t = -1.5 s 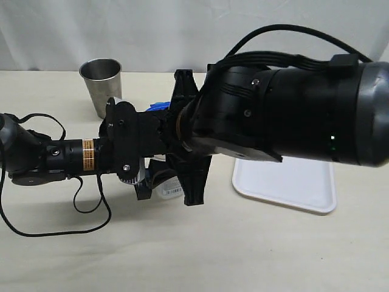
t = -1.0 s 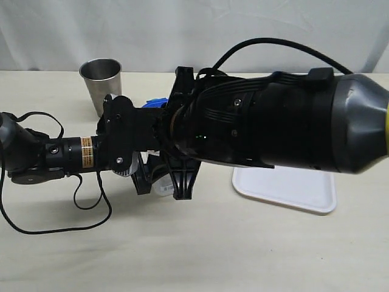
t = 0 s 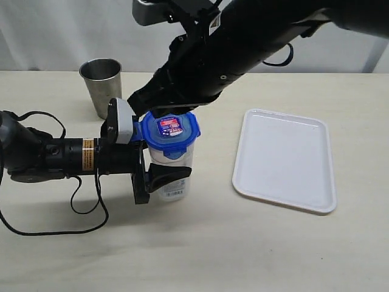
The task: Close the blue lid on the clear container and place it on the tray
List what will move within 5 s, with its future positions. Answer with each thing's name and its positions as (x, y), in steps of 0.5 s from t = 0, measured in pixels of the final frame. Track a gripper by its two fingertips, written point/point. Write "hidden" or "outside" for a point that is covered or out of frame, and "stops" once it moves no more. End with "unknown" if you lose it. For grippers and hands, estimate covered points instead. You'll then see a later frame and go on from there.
clear plastic container: (172, 164) (171, 162) (171, 160) (170, 160) (170, 160) (169, 161) (169, 162) (168, 160) (168, 157) (170, 155) (171, 158)
blue snap-on lid: (170, 128) (175, 127) (181, 126) (182, 126) (182, 126) (184, 129) (187, 132) (187, 131) (183, 127) (186, 132) (185, 152)
robot's left gripper: (181, 139)/(189, 171) (182, 138)/(188, 172) (183, 137)/(189, 171) (182, 137)/(188, 171) (182, 136)/(189, 170) (178, 139)/(185, 172) (181, 137)/(188, 170) (177, 141)/(185, 173) (175, 138)/(183, 170) (183, 135)/(189, 171) (189, 138)/(187, 180)
robot's right gripper: (155, 110)/(165, 105) (195, 120)/(199, 118) (194, 93)/(199, 91) (159, 113)/(187, 103) (148, 119)/(180, 107) (155, 134)/(183, 123) (146, 125)/(174, 111) (159, 138)/(179, 126) (156, 142)/(169, 128) (149, 127)/(170, 95) (185, 147)/(186, 102)

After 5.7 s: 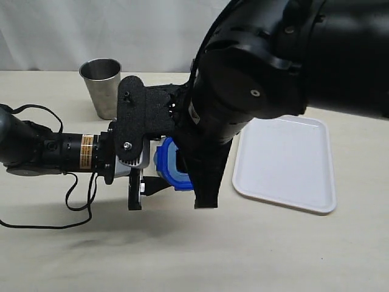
clear plastic container: (171, 159) (172, 161) (172, 162) (170, 171) (166, 182) (165, 177) (163, 152) (161, 126) (146, 97) (132, 87) (133, 87)
blue snap-on lid: (184, 162) (185, 165) (184, 167) (182, 177) (179, 189) (177, 181) (172, 144) (168, 106) (158, 66) (160, 67) (170, 86)
robot's left gripper: (189, 137)/(187, 179) (189, 140)/(186, 181) (189, 141)/(186, 183) (188, 150)/(182, 190) (187, 157)/(179, 197) (186, 165)/(176, 205) (185, 172)/(172, 213) (178, 109)/(190, 144) (144, 66)/(166, 95) (147, 58)/(161, 96) (138, 67)/(135, 108)
robot's right gripper: (188, 166)/(188, 133) (180, 154)/(183, 123) (183, 156)/(186, 127) (181, 170)/(184, 143) (177, 174)/(180, 156) (178, 186)/(179, 169) (173, 202)/(175, 187) (192, 82)/(197, 70) (241, 15)/outside outside outside

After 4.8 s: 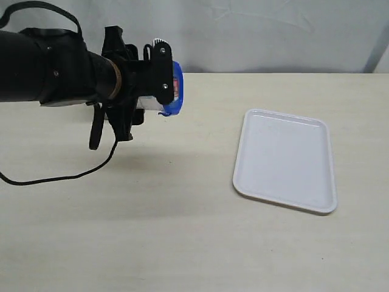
clear plastic container: (132, 92) (134, 80) (136, 67) (143, 63) (207, 92) (229, 90) (191, 108) (180, 125) (173, 135) (173, 135) (191, 136)
blue snap-on lid: (168, 86) (173, 85) (177, 85) (187, 80) (245, 83) (234, 38) (189, 64) (177, 84) (170, 97) (171, 96) (191, 98)
robot's left gripper: (135, 69)/(139, 109) (143, 61)/(135, 102) (148, 45)/(133, 84) (157, 48)/(148, 89) (206, 69)/(216, 112) (235, 67)/(251, 99) (196, 92)/(211, 111) (183, 106)/(196, 128) (176, 115)/(189, 136) (177, 115)/(189, 136) (196, 100)/(209, 124)

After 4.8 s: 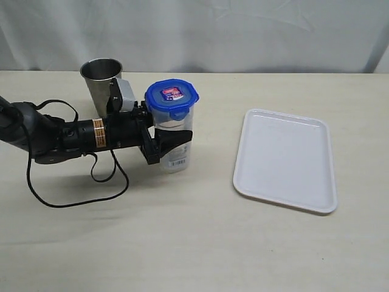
clear plastic container: (174, 134) (217, 138) (261, 142) (287, 145) stops
blue snap-on lid: (172, 96) (219, 101) (267, 105) (297, 109) stops
robot's left gripper: (178, 114)/(191, 135) (257, 79)/(273, 106) (295, 103)/(314, 126) (289, 125)/(306, 149) (290, 125)/(307, 149) (290, 124)/(310, 151) (288, 127)/(310, 162) (272, 126)/(289, 159) (227, 136)/(228, 168) (224, 101)/(228, 128) (227, 27)/(235, 56)

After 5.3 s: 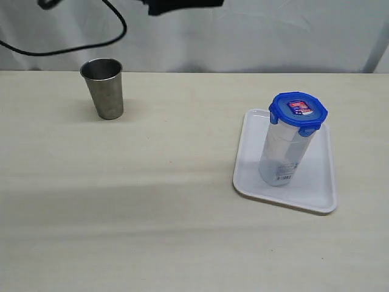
robot's left gripper: outside outside outside (5, 22)/(33, 66) (35, 143)/(68, 213) (42, 159)/(49, 173) (22, 165)/(22, 165) outside outside outside outside

